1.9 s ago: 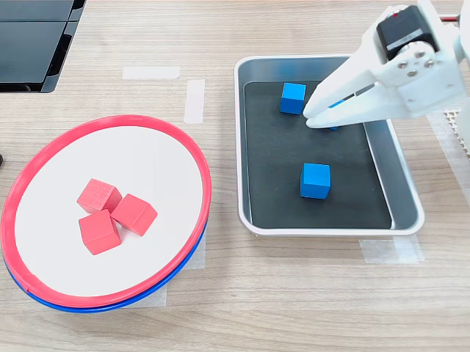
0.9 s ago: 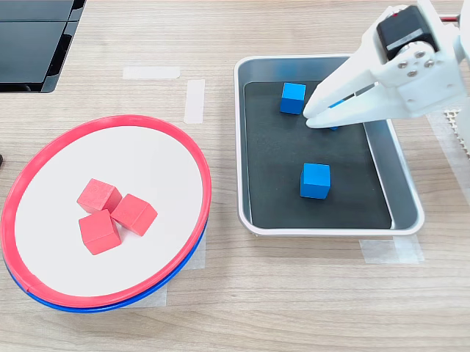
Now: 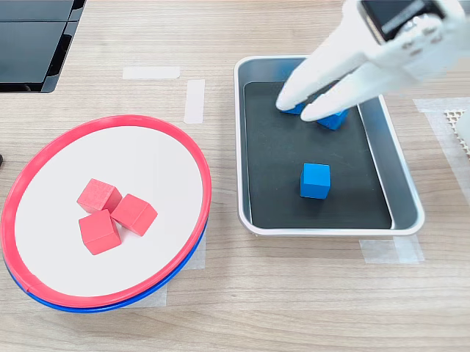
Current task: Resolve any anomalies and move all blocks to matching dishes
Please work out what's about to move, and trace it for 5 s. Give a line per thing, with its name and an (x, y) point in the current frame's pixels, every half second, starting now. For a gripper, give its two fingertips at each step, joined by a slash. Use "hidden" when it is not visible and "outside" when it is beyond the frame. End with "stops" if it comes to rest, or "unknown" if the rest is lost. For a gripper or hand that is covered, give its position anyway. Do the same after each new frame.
red-rimmed bowl: (106, 211) (106, 211) (102, 211) (97, 210) (90, 209) (88, 202) (103, 189) (90, 123) (110, 26) (128, 47) (118, 62)
red cube: (99, 197) (99, 197) (95, 196) (91, 195) (80, 197) (69, 199) (79, 194) (55, 130) (88, 30) (112, 55) (105, 68)
red cube: (134, 214) (134, 214) (130, 214) (126, 213) (119, 209) (113, 201) (123, 194) (104, 139) (121, 47) (137, 68) (125, 82)
red cube: (100, 232) (100, 232) (95, 231) (91, 231) (85, 232) (85, 232) (98, 224) (70, 165) (92, 57) (114, 78) (104, 90)
gripper: (309, 115)/(298, 109) (222, 151)/(195, 150) (194, 183)/(181, 185) (183, 198)/(169, 202) (178, 187)/(178, 187) (163, 147)/(163, 147) (179, 123)/(179, 123) (177, 76)/(177, 76) (189, 0)/(189, 0) (194, 33)/(194, 33) (183, 45)/(183, 45)

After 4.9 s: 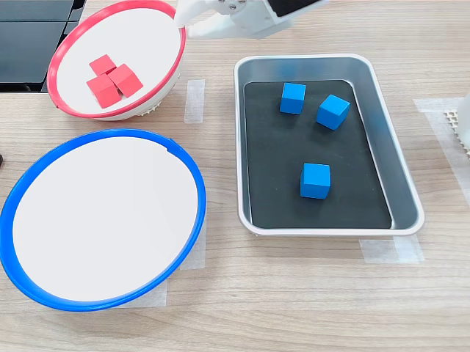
red-rimmed bowl: (116, 60) (126, 72) stops
red cube: (125, 80) (128, 89) stops
blue cube: (292, 98) (292, 98) (292, 98) (292, 98) (292, 98) (295, 98) (205, 115) (105, 199) (88, 239) (104, 226) (104, 226)
gripper: (183, 37)/(183, 37) (202, 74)/(202, 74) (230, 77)/(222, 75) (308, 62)/(295, 67) (301, 78)/(275, 86) (307, 109)/(293, 110) (244, 93)/(241, 93) (126, 203)/(117, 206) (216, 142)/(189, 152) (306, 148)/(300, 163) (304, 170)/(299, 189)

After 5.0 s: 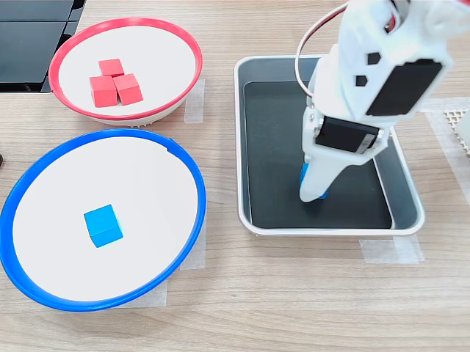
blue cube: (104, 226) (104, 226) (104, 226) (100, 225) (97, 224) (95, 224) (95, 224) (88, 227) stops
blue cube: (314, 181) (258, 175) (128, 207) (124, 221) (119, 236) (117, 245) stops
blue cube: hidden hidden (333, 115) (333, 115) (333, 115) (328, 116) (242, 109) (141, 181) (126, 207) (128, 213) (128, 213)
gripper: (304, 170)/(299, 189) (271, 170)/(270, 172) (135, 187)/(125, 193) (252, 106)/(241, 116) (330, 92)/(318, 108) (326, 108)/(322, 116) (261, 108)/(259, 108) (133, 176)/(128, 177) (122, 92)/(121, 92) (281, 79)/(281, 79) (315, 105)/(315, 105)

